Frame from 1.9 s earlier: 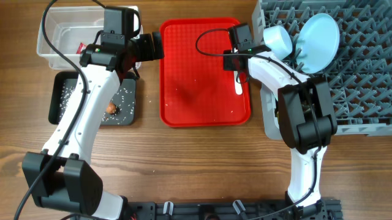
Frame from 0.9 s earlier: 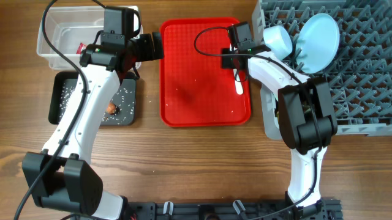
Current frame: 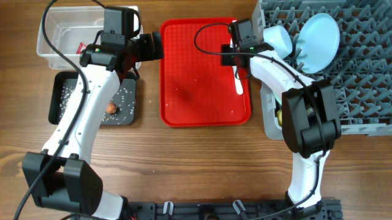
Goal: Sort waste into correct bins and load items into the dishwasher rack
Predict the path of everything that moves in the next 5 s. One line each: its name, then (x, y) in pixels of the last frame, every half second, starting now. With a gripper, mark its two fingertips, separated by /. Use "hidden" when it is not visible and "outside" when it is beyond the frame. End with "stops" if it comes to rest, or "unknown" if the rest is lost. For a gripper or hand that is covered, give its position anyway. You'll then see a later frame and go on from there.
white plastic utensil: (236, 59) (236, 59) (236, 59) (235, 60) (234, 61) (237, 60) (253, 54) (272, 53) (301, 76) (331, 99) (324, 102)
robot's right gripper: (224, 54)/(238, 53) (224, 58)/(238, 58) (224, 57)/(237, 56) (223, 60)/(236, 59) (226, 60)/(233, 59) (227, 62)/(234, 61) (230, 47)/(238, 46) (280, 33)/(289, 34) (350, 58)/(356, 65) (350, 94)/(350, 103) (354, 85)/(353, 101)

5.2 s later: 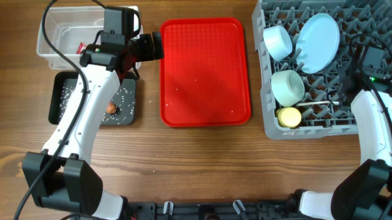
robot's left gripper: (129, 46)/(160, 43) (129, 46)/(160, 43) (129, 46)/(160, 43) (129, 46)/(160, 43) (129, 46)/(160, 43) (129, 46)/(160, 43) (129, 46)/(160, 43) (129, 46)/(160, 43) (129, 46)/(160, 43) (118, 34)/(151, 31) (100, 98)/(131, 96)
robot's right gripper: (354, 83)/(354, 102) (348, 42)/(376, 64) (301, 105)/(340, 100) (301, 87)/(343, 75) (264, 108)/(298, 94) (269, 113)/(304, 105) (267, 116)/(300, 109) stops

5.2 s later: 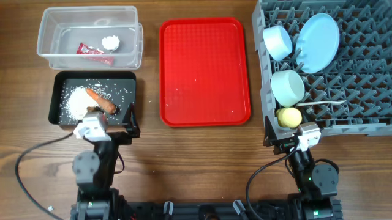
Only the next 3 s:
robot's left gripper: (99, 107)/(130, 105) (98, 116)/(129, 114) stops

